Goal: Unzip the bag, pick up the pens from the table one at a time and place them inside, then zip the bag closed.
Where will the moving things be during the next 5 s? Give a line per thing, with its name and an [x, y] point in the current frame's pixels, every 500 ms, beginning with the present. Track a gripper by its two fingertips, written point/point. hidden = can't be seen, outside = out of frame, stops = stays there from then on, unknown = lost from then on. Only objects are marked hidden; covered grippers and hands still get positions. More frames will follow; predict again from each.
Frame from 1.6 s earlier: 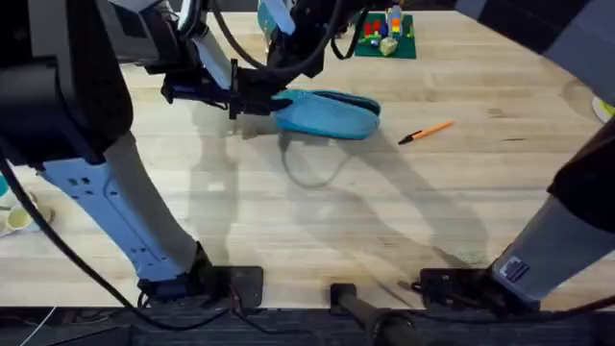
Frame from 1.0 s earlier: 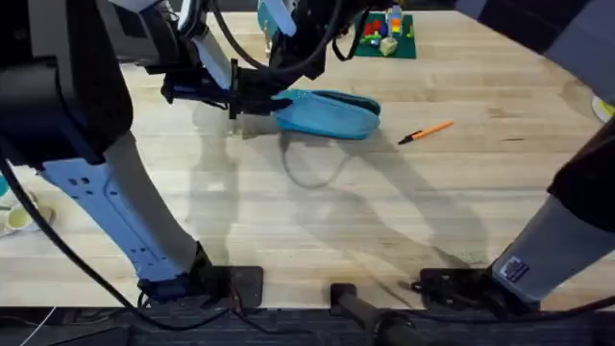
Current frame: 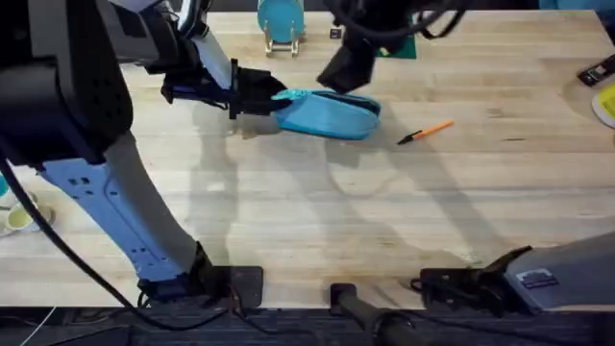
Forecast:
robot's right gripper: [317, 74]/[332, 22] [335, 66]/[357, 14] [317, 96]/[332, 52] [298, 106]/[303, 59] [296, 112]/[297, 71] [295, 116]/[296, 82] [294, 101]/[294, 92] [294, 95]/[294, 95] [293, 94]/[293, 94] [278, 88]/[278, 88] [276, 85]/[276, 84]

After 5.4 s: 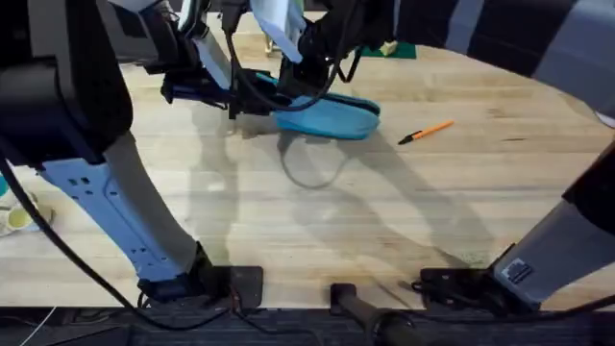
robot's left gripper: [291, 97]/[291, 97] [292, 98]/[292, 98] [292, 98]/[292, 98] [292, 98]/[292, 98] [291, 94]/[292, 101] [291, 81]/[294, 113] [281, 84]/[284, 111] [266, 75]/[266, 115] [231, 77]/[247, 117] [197, 87]/[232, 112] [197, 88]/[232, 112]
robot's right gripper: [276, 84]/[276, 84] [268, 105]/[276, 61] [279, 93]/[291, 42] [303, 83]/[330, 32] [362, 96]/[402, 60] [367, 99]/[408, 65] [369, 98]/[410, 64] [369, 97]/[411, 63] [370, 97]/[411, 63] [383, 108]/[415, 80] [413, 90]/[413, 90]

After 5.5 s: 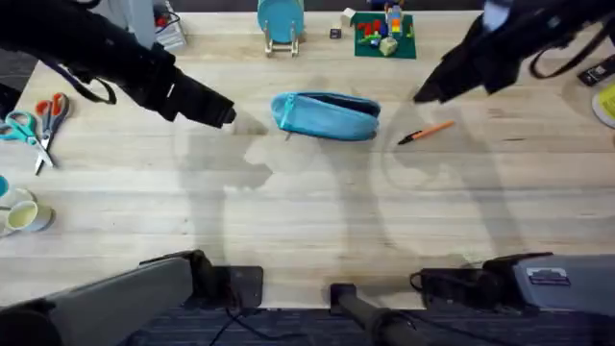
robot's right gripper: [417, 93]/[417, 93] [388, 111]/[388, 111] [378, 105]/[378, 105] [369, 104]/[369, 104] [365, 111]/[365, 111] [359, 109]/[359, 109] [350, 113]/[350, 113] [346, 128]/[353, 101] [345, 127]/[354, 101] [347, 103]/[361, 83] [379, 53]/[402, 40]

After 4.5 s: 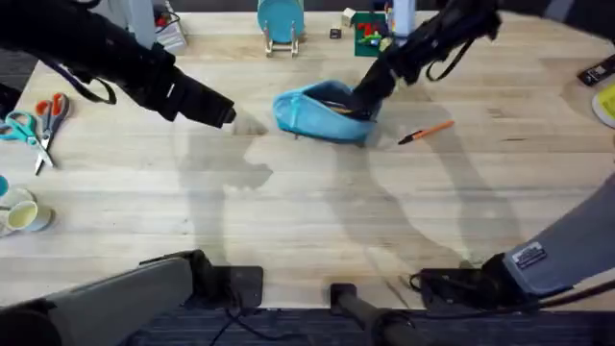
robot's right gripper: [347, 103]/[361, 83] [379, 53]/[402, 40] [422, 40]/[462, 37] [457, 50]/[511, 74] [467, 57]/[515, 97] [453, 82]/[493, 119] [439, 106]/[472, 140] [430, 111]/[461, 142] [426, 117]/[453, 148] [422, 123]/[448, 153] [431, 133]/[431, 134]

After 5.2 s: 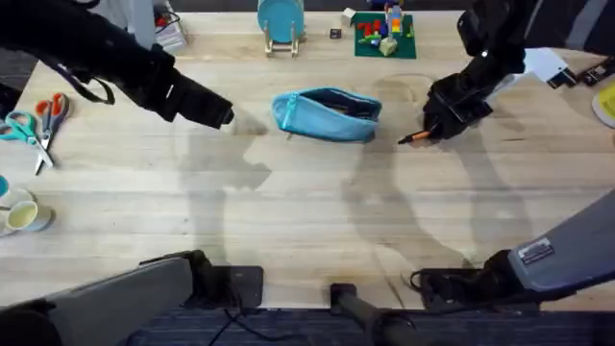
orange pen with black cap: [427, 134] [427, 133] [444, 101] [459, 48] [472, 30] [460, 26] [430, 27] [403, 31] [386, 35] [374, 69] [364, 89]
robot's right gripper: [431, 133]/[431, 133] [431, 132]/[431, 132] [448, 101]/[448, 101] [462, 47]/[462, 47] [478, 15]/[479, 15] [461, 13]/[461, 13] [428, 22]/[428, 22] [400, 30]/[400, 30] [386, 34]/[386, 34] [372, 67]/[372, 67] [365, 91]/[365, 91]

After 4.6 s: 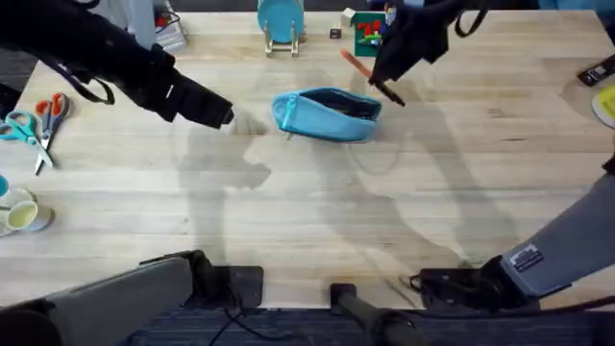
orange pen with black cap: [372, 78] [362, 92] [354, 96] [351, 98] [352, 104] [352, 110] stops
robot's right gripper: [371, 76]/[371, 75] [362, 92]/[362, 92] [351, 95]/[351, 95] [348, 93]/[348, 93] [343, 103]/[343, 103] [342, 104]/[342, 104] [341, 121]/[344, 88] [339, 120]/[344, 88] [331, 85]/[348, 55] [348, 51]/[384, 26] [346, 48]/[387, 32]

